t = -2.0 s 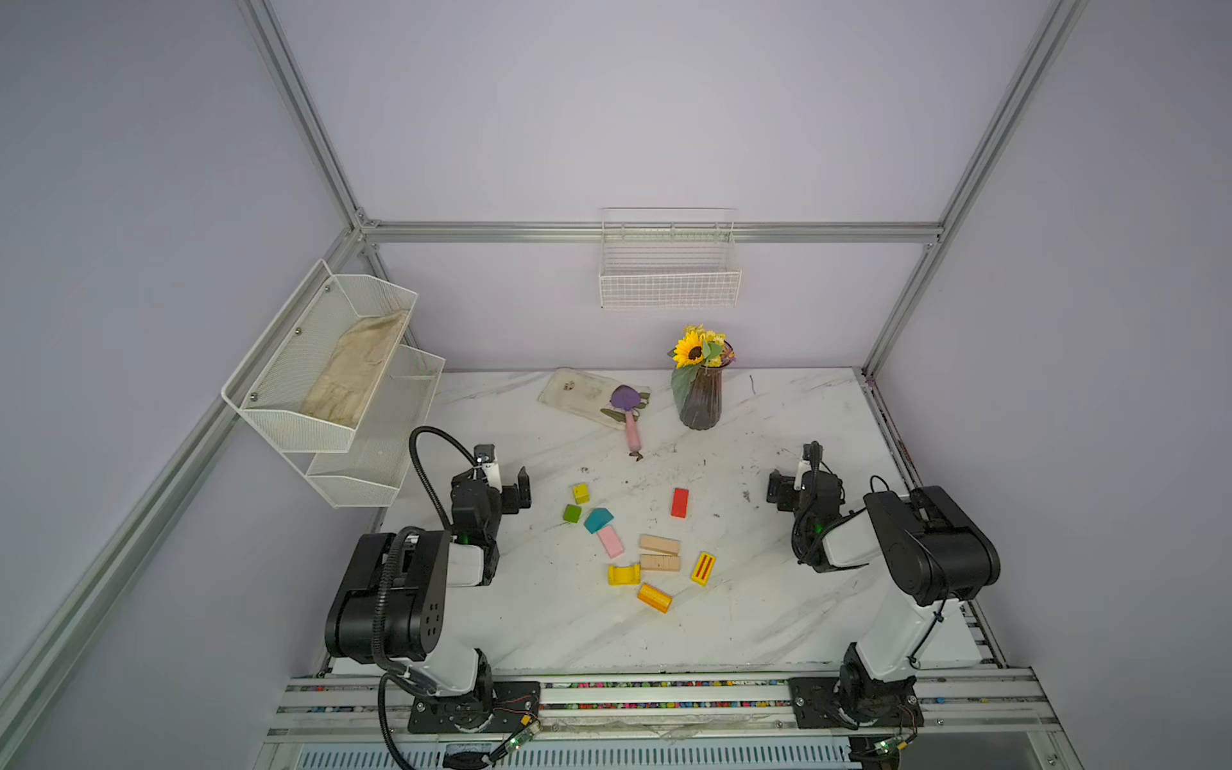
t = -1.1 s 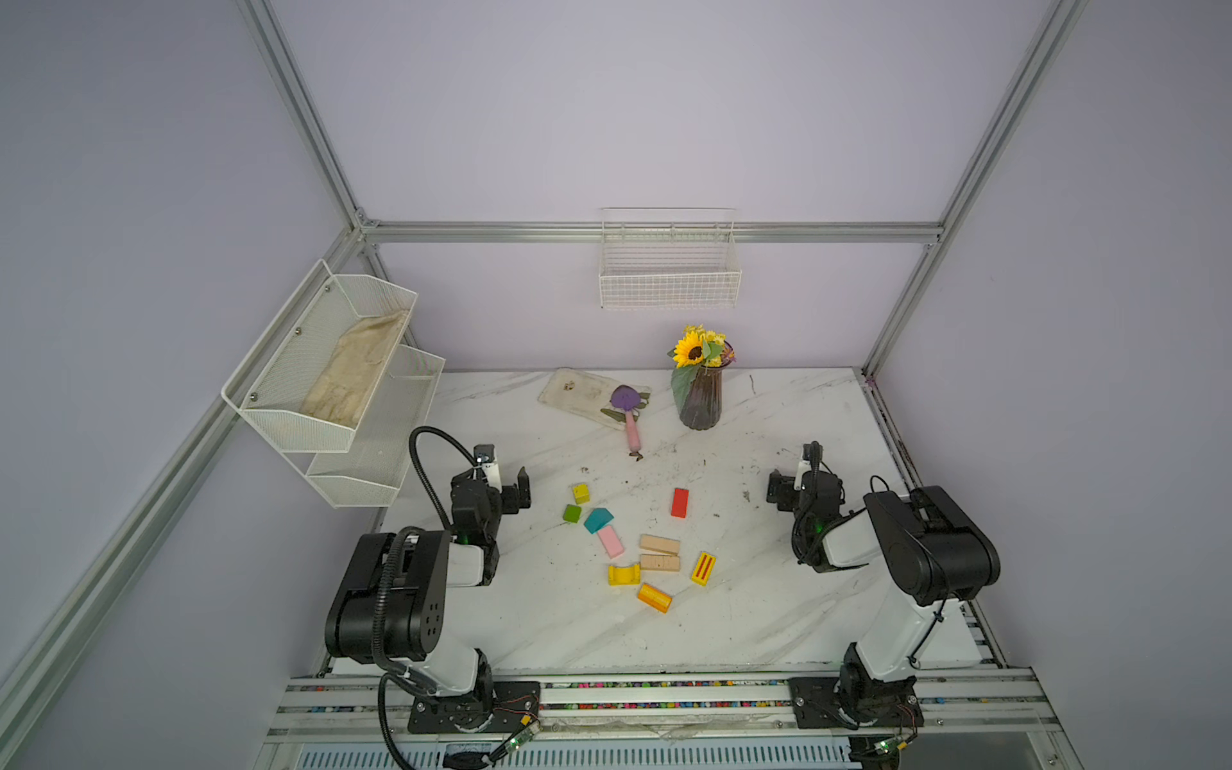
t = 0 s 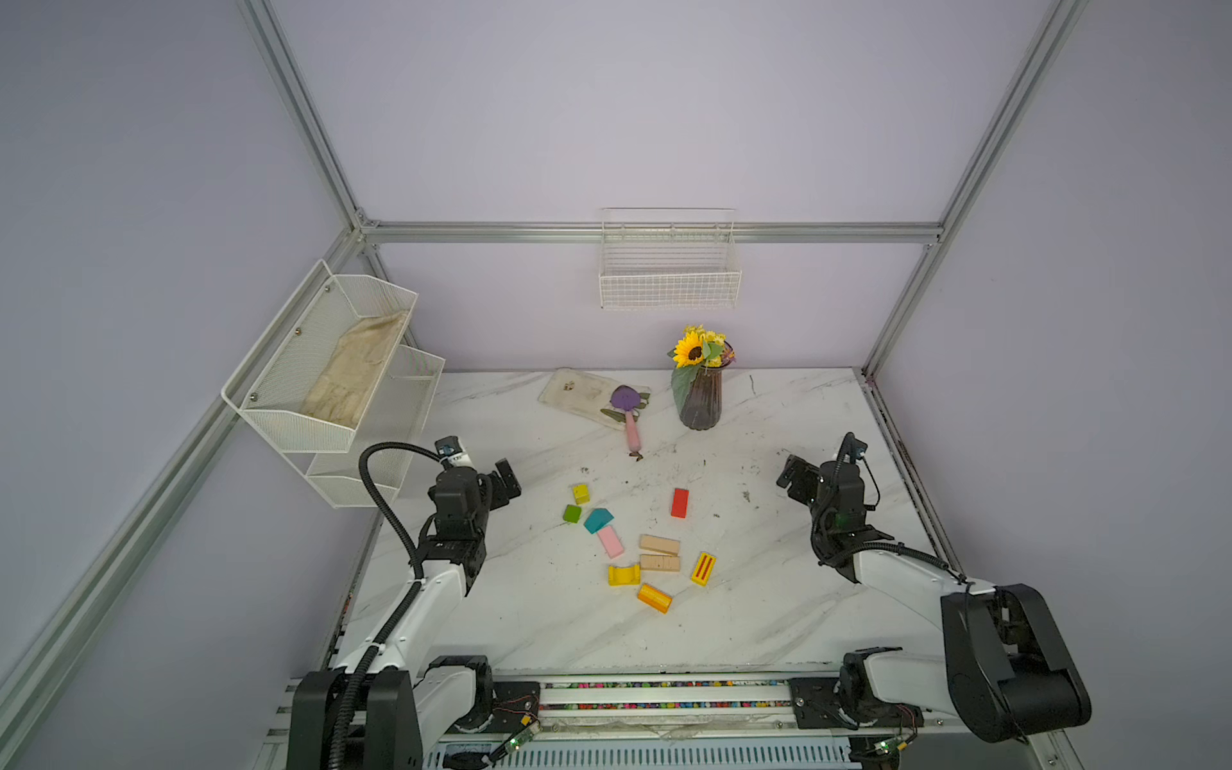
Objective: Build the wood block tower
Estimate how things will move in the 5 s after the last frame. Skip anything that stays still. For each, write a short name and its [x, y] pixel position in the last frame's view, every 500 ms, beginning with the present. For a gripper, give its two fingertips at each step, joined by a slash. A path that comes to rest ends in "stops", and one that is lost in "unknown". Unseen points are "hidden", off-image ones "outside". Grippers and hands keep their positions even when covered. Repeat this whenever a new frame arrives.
robot's left gripper: [457, 478]/[505, 460] [439, 494]/[485, 470] [424, 518]/[463, 483] [441, 527]/[481, 494] [443, 526]/[483, 494] [444, 526]/[483, 494] [444, 527]/[484, 495] [447, 528]/[487, 497] [449, 529]/[488, 498] [507, 508]/[542, 488] [556, 515]/[599, 516]
robot's right gripper: [791, 457]/[833, 473] [795, 466]/[836, 486] [763, 472]/[801, 485] [698, 493]/[727, 493] [677, 497]/[703, 494] [664, 502]/[689, 498] [673, 502]/[688, 499] [690, 504]/[704, 502] [727, 495]/[740, 496] stops

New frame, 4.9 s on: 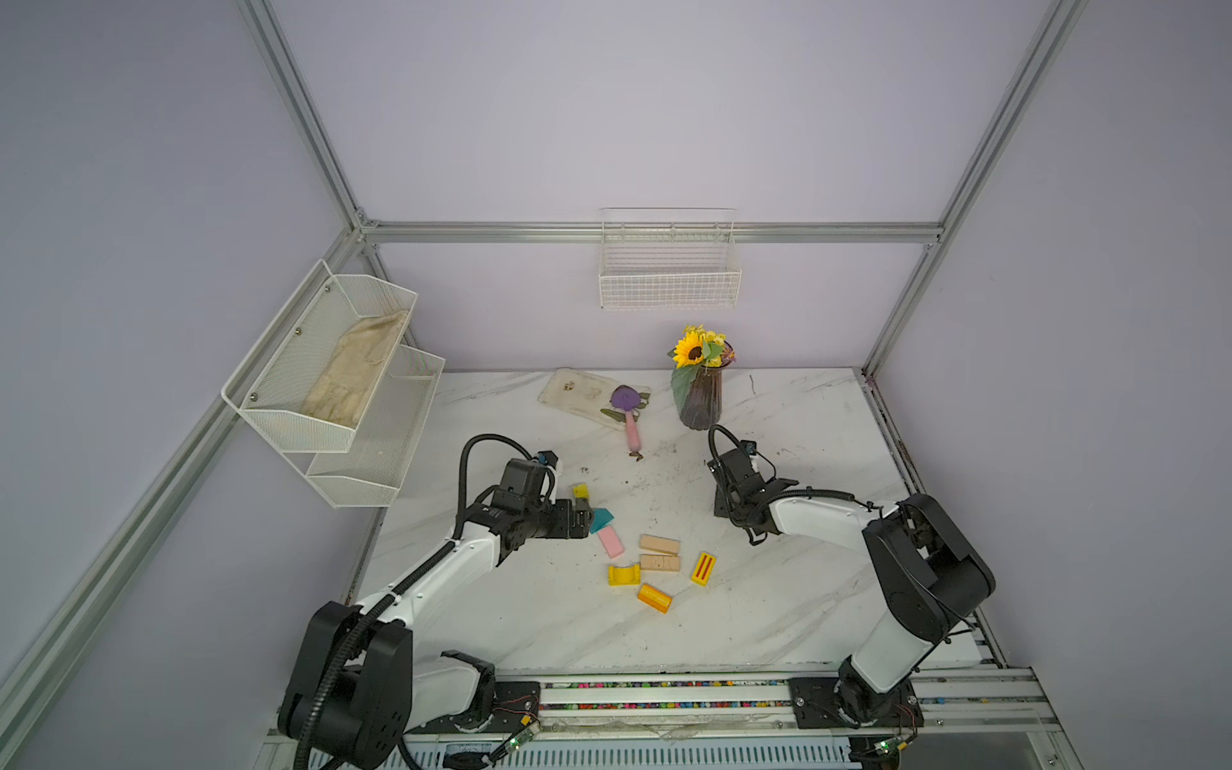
robot's right gripper: [730, 494]/[743, 495] [725, 498]/[738, 498] [720, 497]/[735, 497] [707, 495]/[732, 494] [706, 491]/[743, 491] [704, 524]/[742, 527] [692, 555]/[731, 555] [696, 562]/[718, 562] [691, 560]/[712, 559] [698, 560]/[713, 559] [719, 542]/[733, 541]

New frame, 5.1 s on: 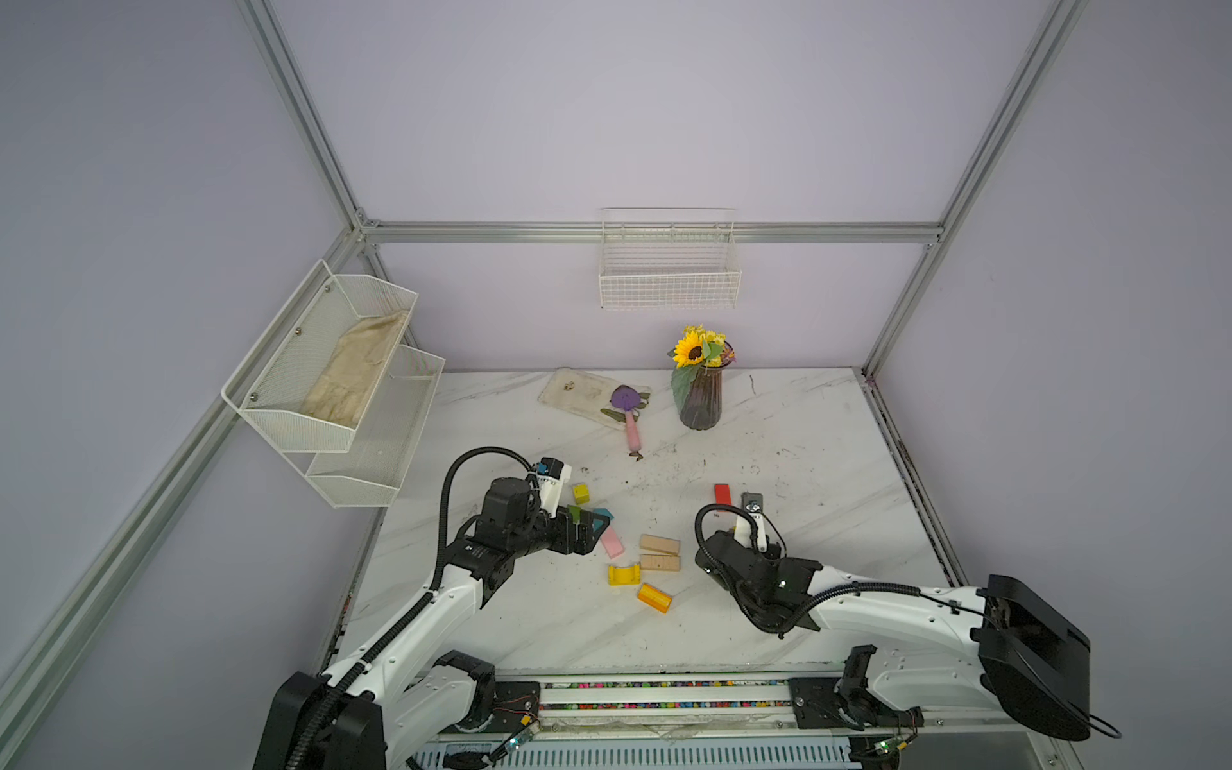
robot's left gripper: [570, 511]/[609, 520] [570, 511]/[609, 520] [570, 512]/[609, 520] [572, 511]/[609, 521] [569, 510]/[608, 520] [568, 511]/[607, 521] [567, 512]/[606, 521] [566, 514]/[606, 522] [566, 514]/[605, 523] [534, 493]/[576, 485] [648, 493]/[681, 496]
robot's right gripper: [731, 531]/[746, 531] [759, 513]/[773, 514] [756, 497]/[769, 498] [751, 497]/[763, 498] [734, 480]/[746, 480] [732, 479]/[744, 479] [736, 487]/[749, 487] [731, 489]/[747, 489] [731, 491]/[749, 490] [744, 490]/[762, 491] [756, 498]/[769, 500]

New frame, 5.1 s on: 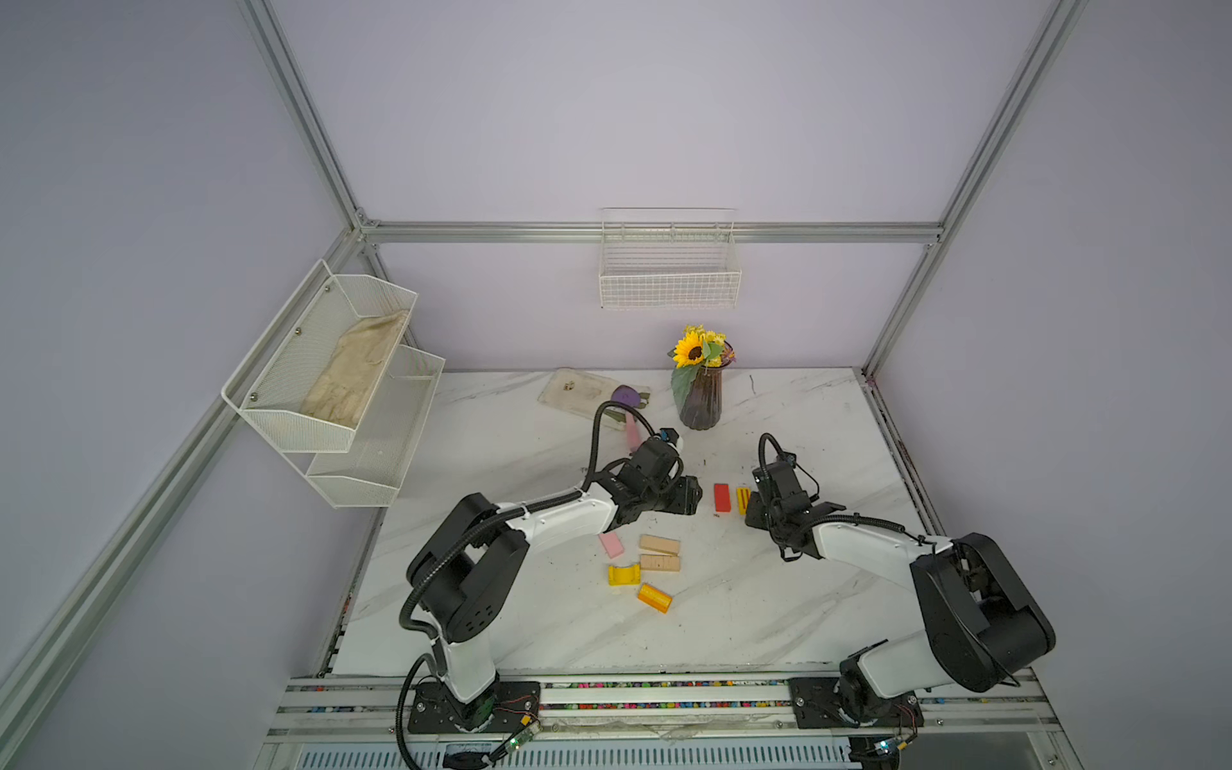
robot's left gripper: [672, 489]/[701, 492] [677, 490]/[699, 493] [685, 488]/[705, 491] [694, 491]/[715, 494] [700, 492]/[721, 495] [703, 491]/[723, 495] [704, 492]/[724, 495] [705, 491]/[725, 494] [702, 484]/[723, 487] [591, 451]/[644, 458] [480, 510]/[540, 502]

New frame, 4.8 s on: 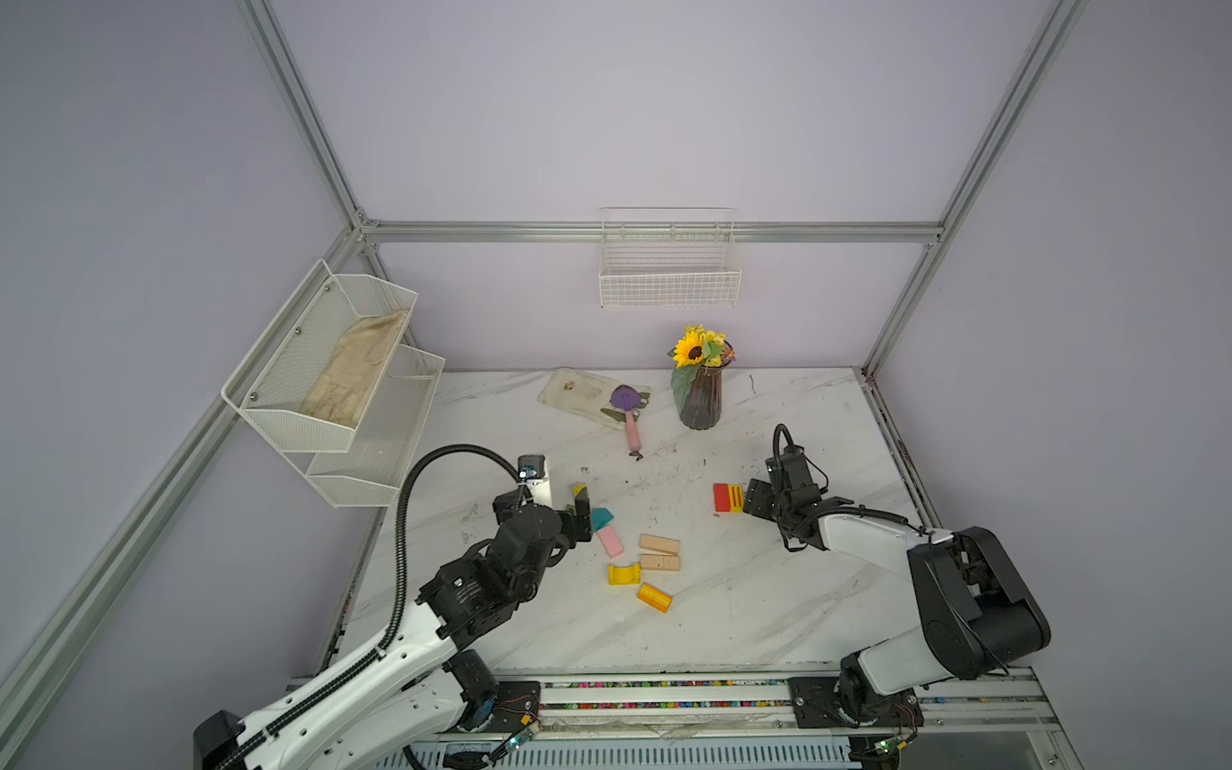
robot's left gripper: [529, 488]/[586, 490] [461, 533]/[519, 520] [481, 528]/[539, 521] [502, 528]/[558, 530] [502, 526]/[558, 528] [501, 525]/[557, 526] [501, 525]/[558, 526] [501, 525]/[558, 526] [502, 526]/[559, 527] [530, 518]/[583, 530] [520, 519]/[570, 522]
robot's right gripper: [749, 492]/[782, 499] [713, 455]/[751, 464] [640, 513]/[682, 499] [630, 560]/[668, 547] [642, 553]/[686, 542] [640, 536]/[684, 529] [644, 537]/[685, 530] [657, 541]/[697, 534] [659, 539]/[694, 534] stops

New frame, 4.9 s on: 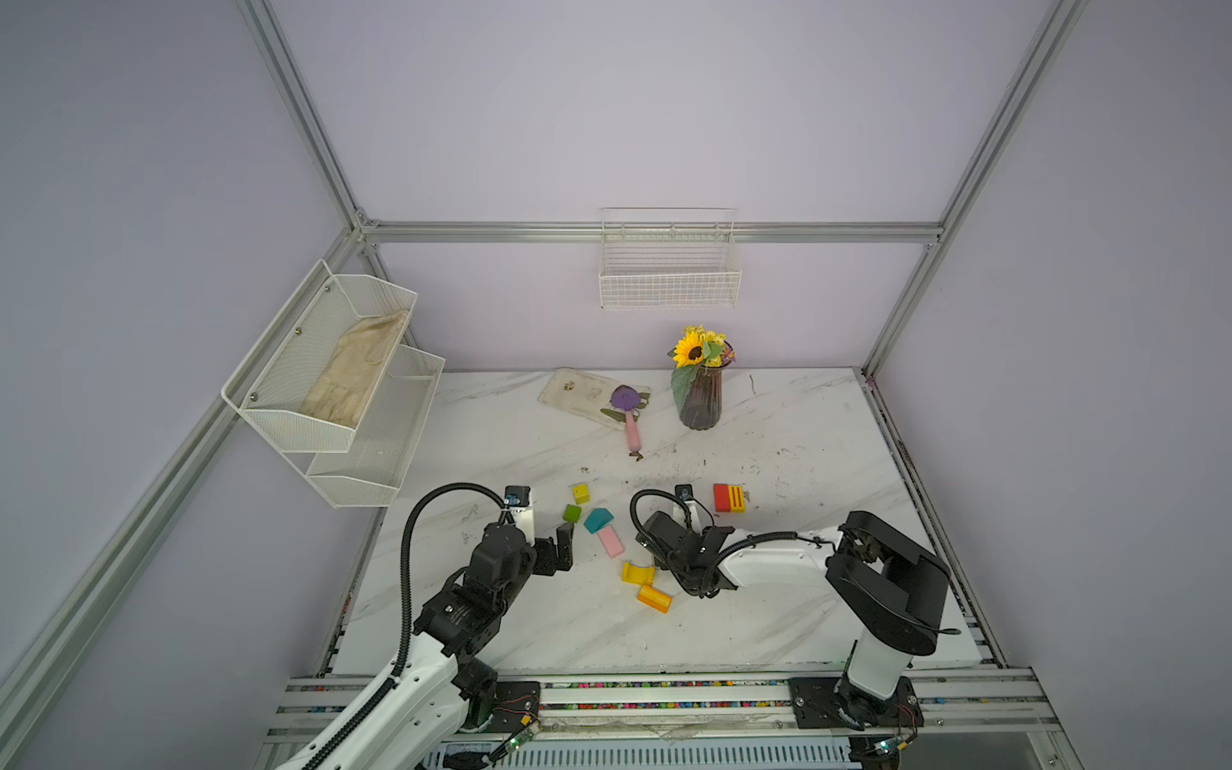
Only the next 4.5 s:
robot's left gripper: [522, 519]/[573, 523] [526, 511]/[572, 515] [517, 516]/[561, 512] [530, 509]/[552, 507] [535, 511]/[559, 510] [560, 542]/[591, 540] stops
robot's right gripper: [664, 536]/[698, 532] [692, 503]/[728, 502] [721, 481]/[758, 481] [717, 488]/[752, 485] [717, 495]/[751, 492] [714, 491]/[747, 488] [713, 481]/[746, 479] stops

